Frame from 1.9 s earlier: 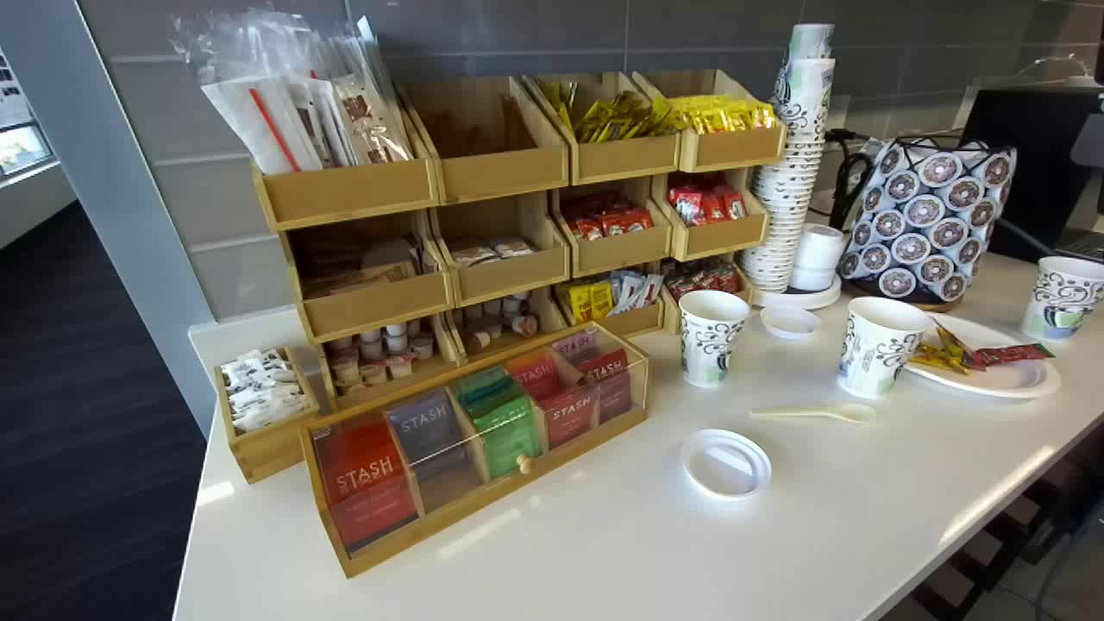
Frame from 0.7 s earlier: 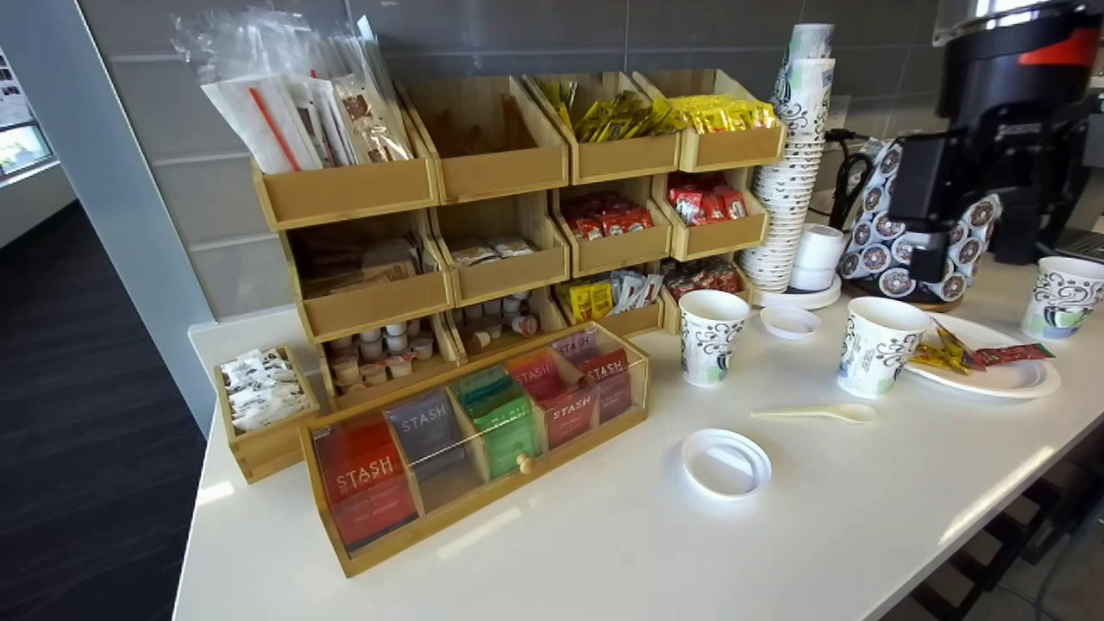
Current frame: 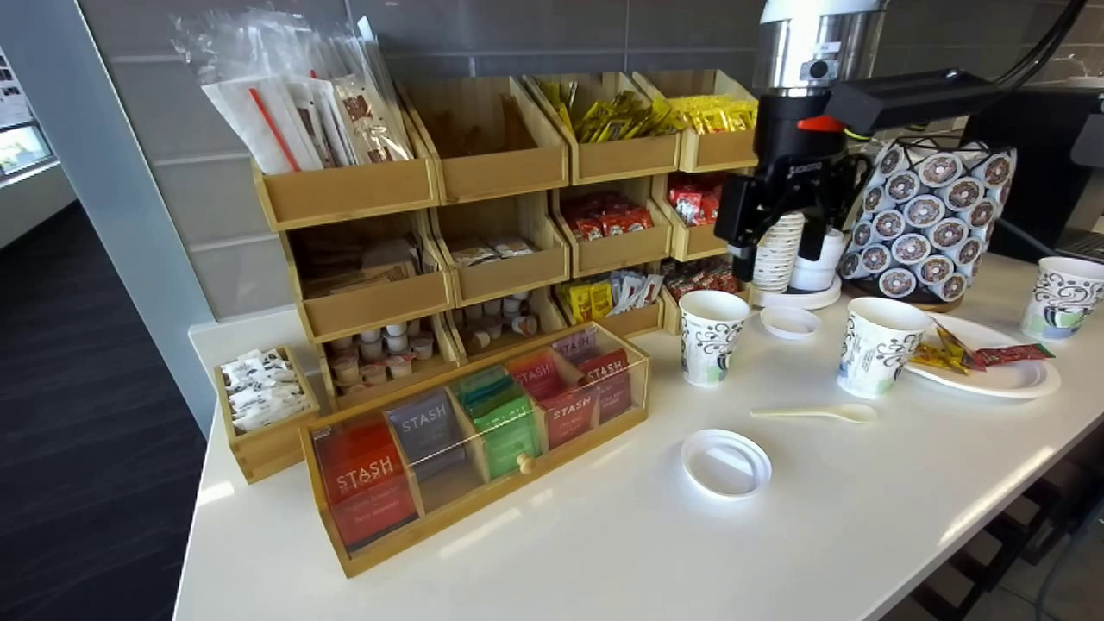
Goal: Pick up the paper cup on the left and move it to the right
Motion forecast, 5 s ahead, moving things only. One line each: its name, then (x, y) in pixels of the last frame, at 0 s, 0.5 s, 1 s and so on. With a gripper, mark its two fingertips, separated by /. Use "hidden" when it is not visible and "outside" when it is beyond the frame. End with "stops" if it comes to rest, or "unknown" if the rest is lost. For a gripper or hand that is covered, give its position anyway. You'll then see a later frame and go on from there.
patterned paper cup: (711, 336) (711, 336) (711, 336) (711, 336) (711, 336) (711, 336) (714, 334) (720, 329) (779, 279) (899, 245) (954, 228)
gripper: (806, 258)/(745, 278) (766, 262)/(708, 282) (765, 261)/(707, 281) (756, 275)/(699, 296) (728, 292)/(672, 310) (707, 308)/(672, 319) (698, 314)/(674, 322) (696, 308)/(693, 308) (755, 247)/(752, 248) (884, 206)/(882, 206) (946, 193)/(944, 194)

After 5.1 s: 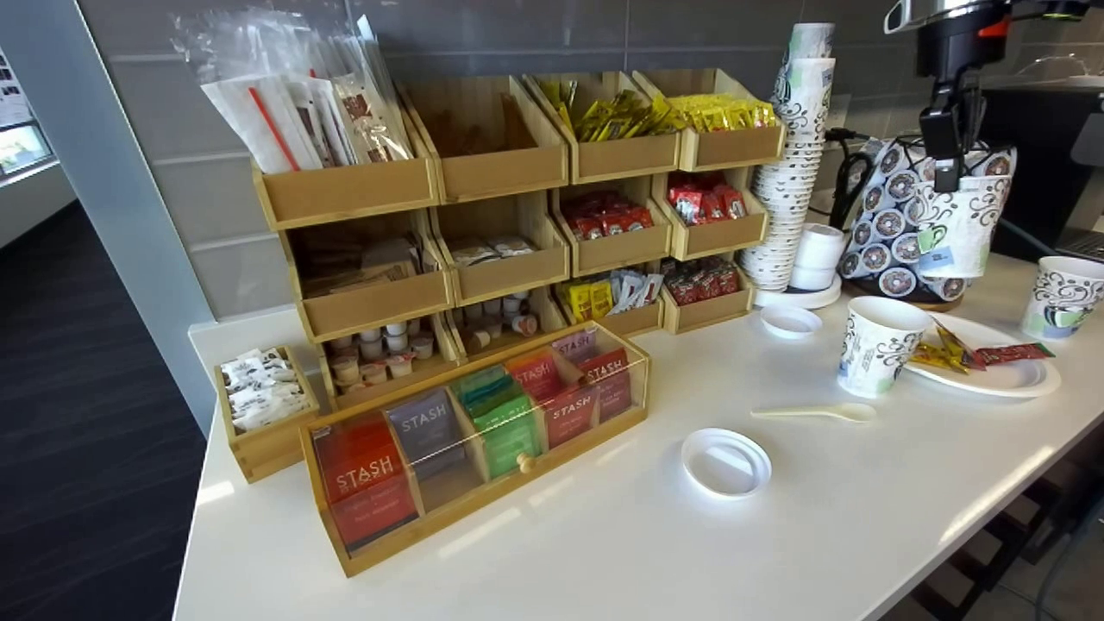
patterned paper cup: (961, 226) (1008, 224) (1028, 239) (1028, 232) (1054, 207) (1072, 197) (1074, 213) (1077, 230) (1078, 258) (1073, 278) (1070, 281)
gripper: (951, 191)/(949, 192) (1006, 187)/(1005, 188) (1021, 202)/(1020, 203) (1019, 199)/(1017, 200) (1054, 167)/(1052, 167) (1081, 158)/(1079, 159) (1069, 180)/(1067, 181) (1070, 191)/(1067, 191) (1068, 226)/(1065, 226) (1064, 250)/(1058, 250) (1091, 234)/(1043, 234)

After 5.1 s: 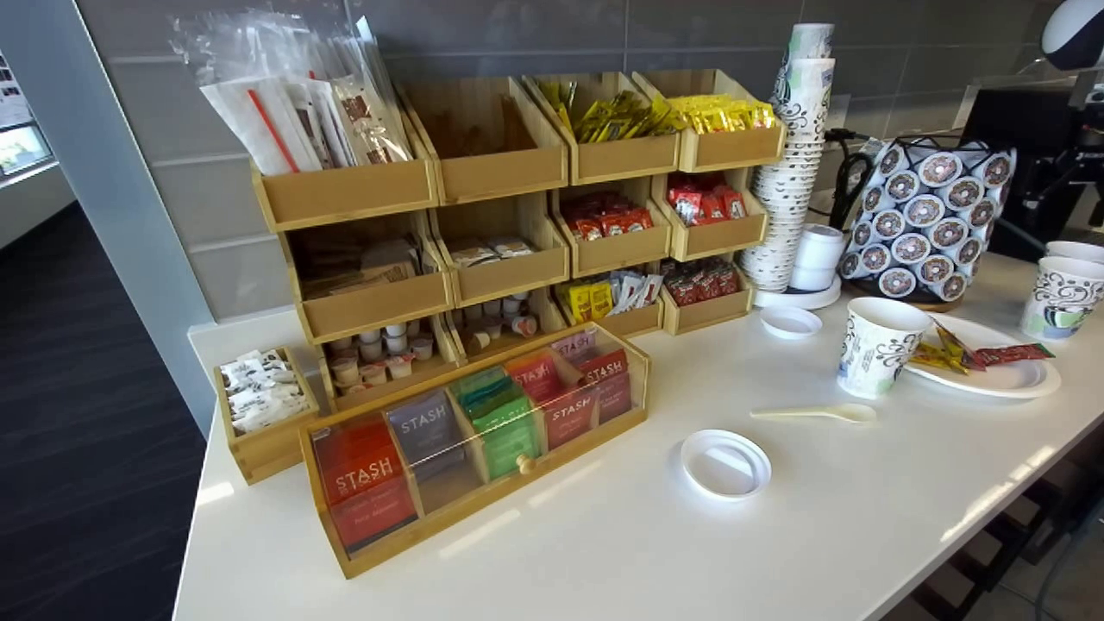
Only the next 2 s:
gripper: (1097, 225)/(1039, 225) outside/(1066, 179) outside/(1102, 136) outside/(1090, 102) outside/(1065, 91)

